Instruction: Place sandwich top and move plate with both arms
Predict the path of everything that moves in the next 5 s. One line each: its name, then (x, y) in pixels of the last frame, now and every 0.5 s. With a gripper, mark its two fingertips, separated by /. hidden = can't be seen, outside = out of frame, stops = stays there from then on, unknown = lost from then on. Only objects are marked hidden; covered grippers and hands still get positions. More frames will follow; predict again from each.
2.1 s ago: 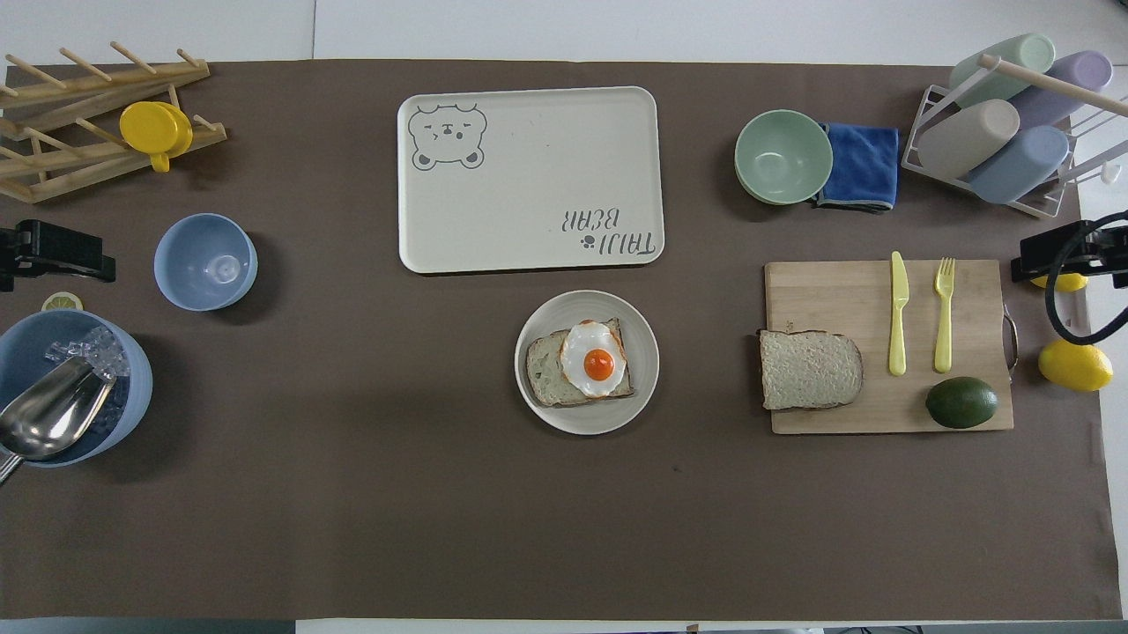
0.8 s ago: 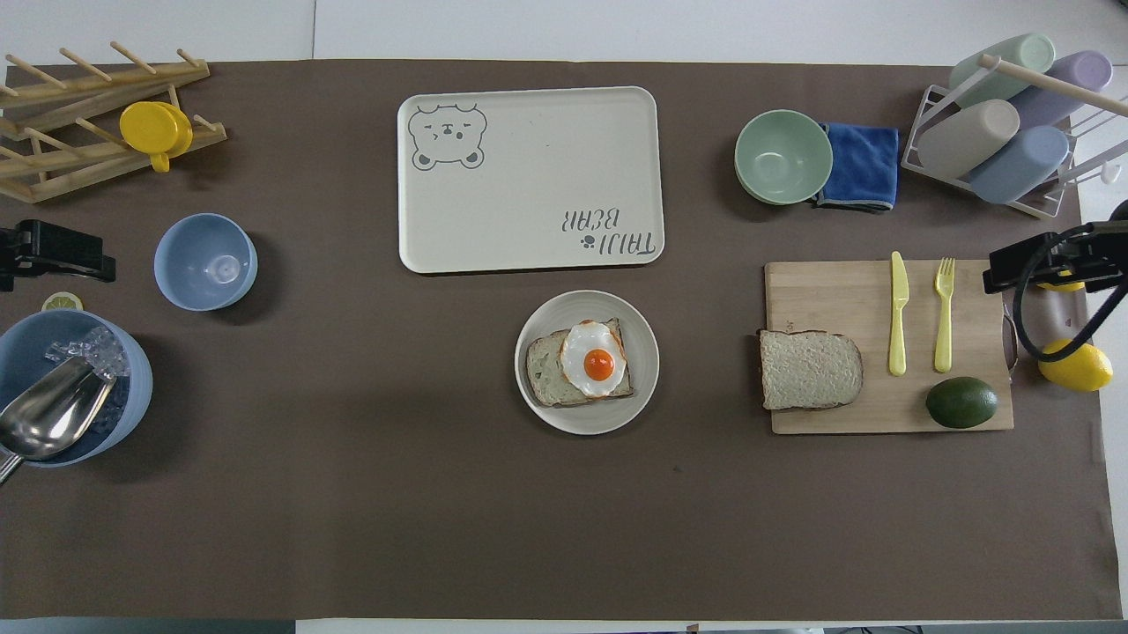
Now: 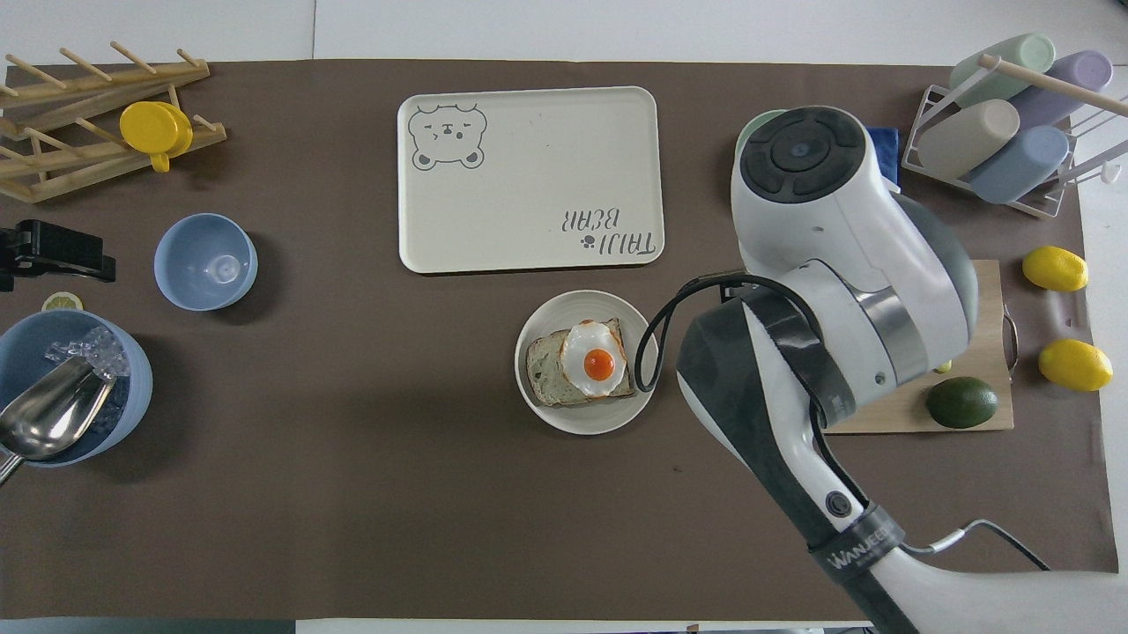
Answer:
plain bread slice: hidden (809, 370) (809, 370) (809, 370) (809, 370) (811, 367) (763, 344) (661, 351) (619, 365) (595, 360) (583, 354)
robot's left gripper: (102, 268)/(5, 278) (102, 268)/(5, 278) (102, 268)/(5, 278) (99, 268)/(2, 278) (102, 269)/(5, 279) (104, 271)/(8, 281) (109, 284)/(14, 294) (108, 286)/(12, 297) (90, 284)/outside stops
robot's right gripper: (820, 308)/(741, 315) (788, 342)/(721, 348) (798, 367)/(734, 374) (803, 374)/(749, 380) (799, 378)/(754, 383) (786, 380)/(768, 382) (770, 352)/(764, 353) (666, 365)/(660, 367) (601, 383)/(595, 384) (575, 375)/(569, 376) (558, 370)/(552, 371)

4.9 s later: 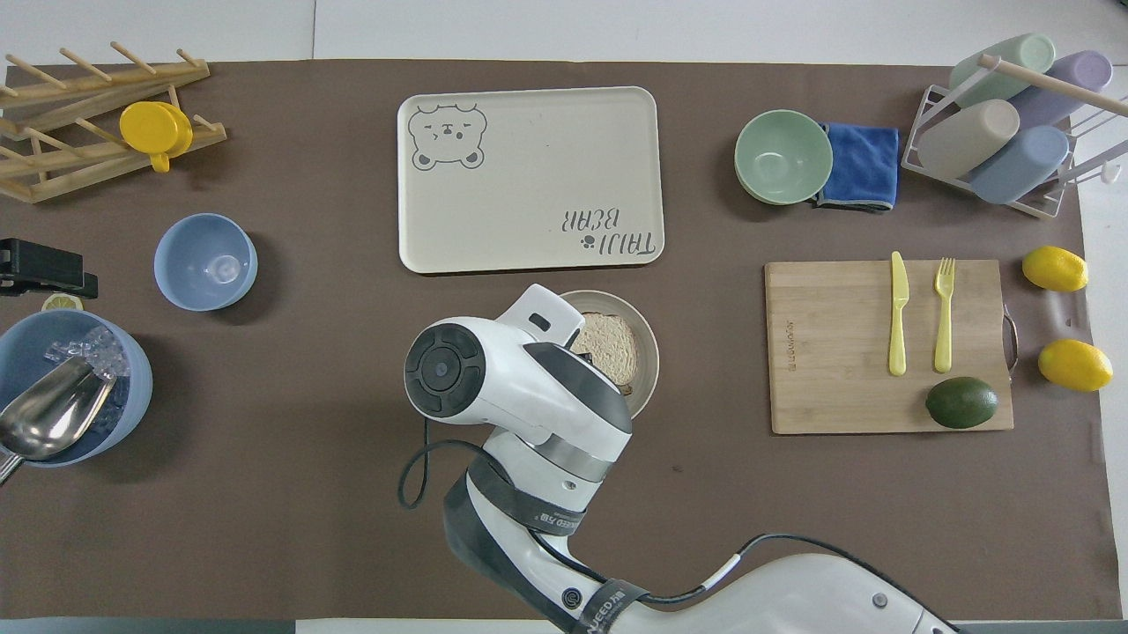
robot's left gripper: (83, 285)/outside (82, 284)/outside (87, 286)/outside (106, 285)/(16, 301) (220, 289)/(139, 309) (356, 306)/(286, 326) (464, 311)/(402, 329) (507, 324)/(448, 337) (527, 350)/(472, 360) (530, 361)/(479, 371) (527, 366)/(498, 371)
robot's right gripper: (560, 369)/(554, 370) (554, 369)/(534, 371) (572, 359)/(530, 363) (698, 306)/(628, 306) (896, 298)/(806, 292) (1056, 312)/(963, 310) (1101, 307)/(1008, 301) (1119, 302)/(1026, 295) (1118, 303)/(1025, 296) (1120, 287)/(1026, 280) (1119, 287)/(1026, 281)

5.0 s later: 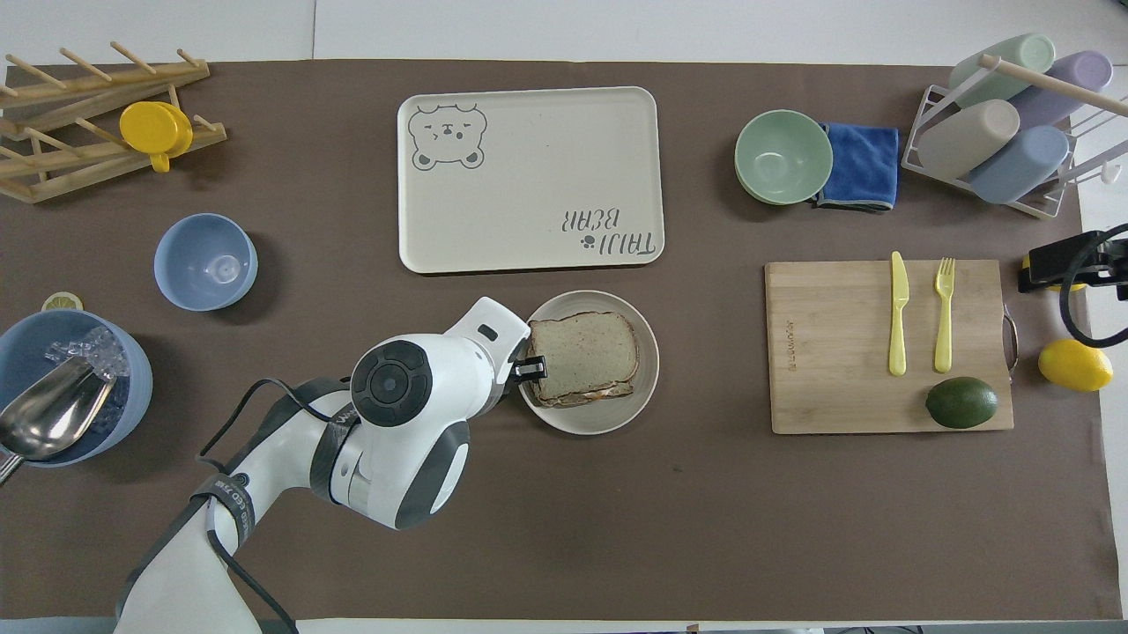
plain bread slice: (582, 354) (583, 354) (585, 353) (583, 340) (537, 247) (503, 164) stops
round white plate: (587, 361) (587, 363) (589, 362) (586, 350) (547, 261) (518, 180) (520, 165) (519, 172) stops
bread slice with fried egg: (580, 363) (581, 364) (583, 363) (580, 352) (541, 264) (512, 185) (515, 169) (514, 176) stops
robot's left gripper: (527, 366)/(498, 371) (522, 371)/(514, 372) (520, 372)/(519, 372) (516, 355)/(514, 356) (464, 269)/(463, 270) (440, 200)/(438, 201) (456, 192)/(454, 193) (455, 201)/(453, 202) (468, 187)/(434, 211) (396, 150)/(345, 188) (304, 159)/(238, 192)
robot's right gripper: (1119, 287)/(1026, 281) (1118, 288)/(1025, 282) (1112, 292)/(1020, 285) (1108, 293)/(1016, 286) (1106, 294)/(1015, 287) (1110, 294)/(1018, 288) (1088, 289)/(995, 289) stops

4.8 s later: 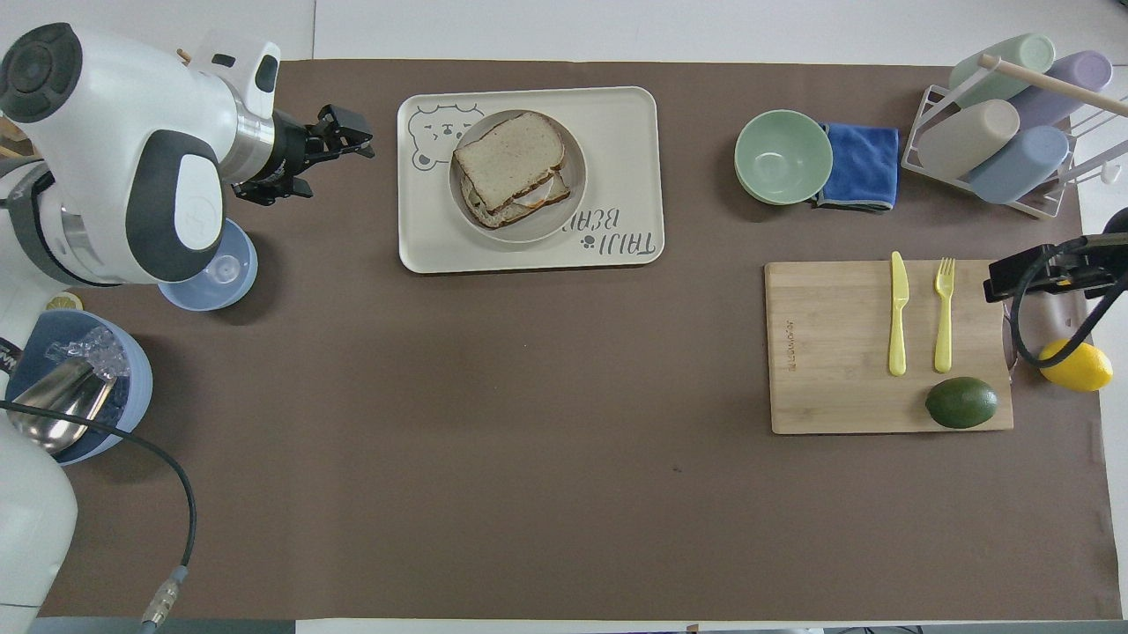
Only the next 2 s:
robot's left gripper: (343, 149)/(284, 186) (212, 187)/(133, 213) (136, 229)/(48, 251) (119, 266)/(23, 279) (108, 292)/(4, 300)

